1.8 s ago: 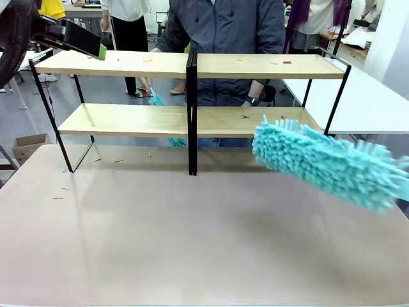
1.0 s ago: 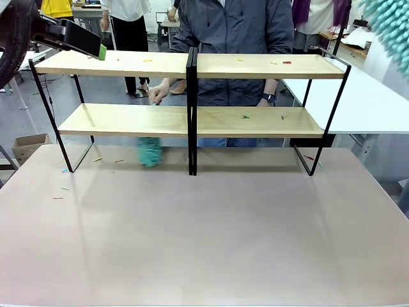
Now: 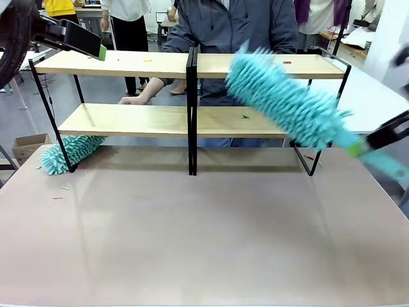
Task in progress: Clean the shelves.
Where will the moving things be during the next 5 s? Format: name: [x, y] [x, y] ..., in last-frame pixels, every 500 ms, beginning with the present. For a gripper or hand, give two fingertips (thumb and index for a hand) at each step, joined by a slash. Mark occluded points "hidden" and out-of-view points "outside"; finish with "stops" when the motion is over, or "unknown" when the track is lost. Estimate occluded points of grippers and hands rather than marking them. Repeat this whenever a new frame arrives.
turquoise microfiber duster: [313, 117] [294, 127] [275, 138] [265, 128] [249, 115] [275, 119] [301, 122] [319, 124] [307, 122] [307, 138] [380, 144]
turquoise microfiber duster: [83, 141] hidden hidden [181, 130] hidden hidden hidden [189, 70] [176, 12] [140, 36] [70, 53]
green paper scrap: [245, 117] hidden hidden hidden hidden hidden hidden hidden [328, 168] [328, 168] hidden
red paper scrap: hidden hidden [284, 117] [284, 117] hidden hidden hidden hidden [310, 152] hidden hidden
hand on the left: [125, 105]/[118, 106] [155, 115]/[151, 118] [186, 125]/[183, 130] [182, 122]/[179, 127] [177, 143]/[174, 147] [171, 111]/[167, 114] [165, 78]/[160, 81] [159, 43]/[153, 46] [150, 7]/[144, 12] [131, 12]/[122, 17] [75, 14]/[67, 13]
hand on the right: [263, 116]/[263, 124] [263, 118]/[263, 125] [264, 119]/[264, 127] [260, 120]/[260, 127] [257, 123]/[258, 130] [256, 122]/[258, 130] [256, 122]/[257, 130] [258, 121]/[259, 129] [265, 120]/[266, 128] [263, 119]/[264, 127] [260, 121]/[260, 129]
robot's right gripper: [346, 156]/[344, 158] [336, 170]/[334, 172] [307, 162]/[304, 164] [289, 150]/[285, 150] [267, 138]/[264, 138] [266, 141]/[262, 139] [309, 146]/[306, 144] [335, 149]/[331, 147] [317, 146]/[312, 144] [332, 162]/[329, 160] outside

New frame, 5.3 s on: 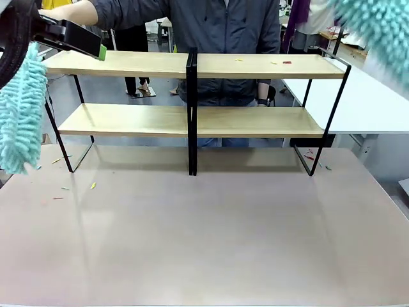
turquoise microfiber duster: [408, 54] hidden [408, 38] hidden [395, 53] [323, 63] [267, 67] [281, 49] [276, 70] [256, 52] [259, 56]
turquoise microfiber duster: [22, 99] [16, 45] [72, 111] [174, 148] [178, 153] [189, 150] [200, 146] stops
hand on the left: [43, 14]/[37, 18] [43, 8]/[40, 14] [103, 93]/[98, 94] [172, 135]/[168, 138] [176, 140]/[172, 144] [184, 131]/[181, 136] [192, 124]/[189, 129] stops
hand on the right: [256, 120]/[257, 128] [252, 130]/[252, 138] [245, 140]/[245, 145] [248, 141]/[249, 146] [253, 139]/[254, 145] [259, 131]/[260, 138] [265, 124]/[266, 131] [266, 122]/[266, 129] stops
robot's right gripper: outside outside outside outside outside [325, 111]/[325, 111] [310, 108]/[307, 109] [313, 65]/[308, 66] [301, 92]/[296, 92] [275, 68]/[270, 67] [272, 74]/[266, 72]

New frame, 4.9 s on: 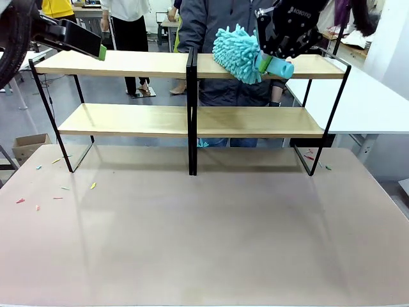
turquoise microfiber duster: [251, 56] [295, 58] [303, 51] [311, 44] [351, 31] [393, 38] [408, 42] [408, 42] [408, 43] [337, 158] [320, 219]
robot's left gripper: [103, 54]/[60, 42] [103, 54]/[60, 42] [103, 54]/[60, 42] [103, 54]/[60, 42] [103, 54]/[60, 42] [103, 54]/[60, 42] [103, 54]/[60, 42] [103, 54]/[61, 42] [103, 54]/[61, 42] [125, 107]/[105, 109] [47, 119]/[53, 148]
robot's right gripper: [268, 73]/[263, 71] [314, 74]/[308, 72] [354, 62]/[348, 59] [327, 56]/[321, 53] [407, 50]/[406, 44] outside outside outside outside [392, 207]/[395, 208] [389, 254]/[393, 258]

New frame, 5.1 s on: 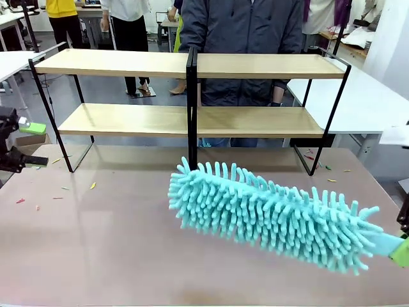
turquoise microfiber duster: [320, 227] [317, 227] [315, 227] [313, 228] [310, 235] [307, 243] stops
robot's left gripper: [46, 131]/[50, 159] [52, 108]/[59, 138] [48, 114]/[55, 143] stops
robot's right gripper: [389, 256]/[393, 260] [338, 250]/[339, 254] [339, 245]/[340, 247] [361, 227]/[367, 240] [364, 209]/[368, 222] [369, 204]/[375, 194] outside [400, 193]/outside [396, 198]/outside [376, 200]/[387, 169] [382, 198]/[395, 167]

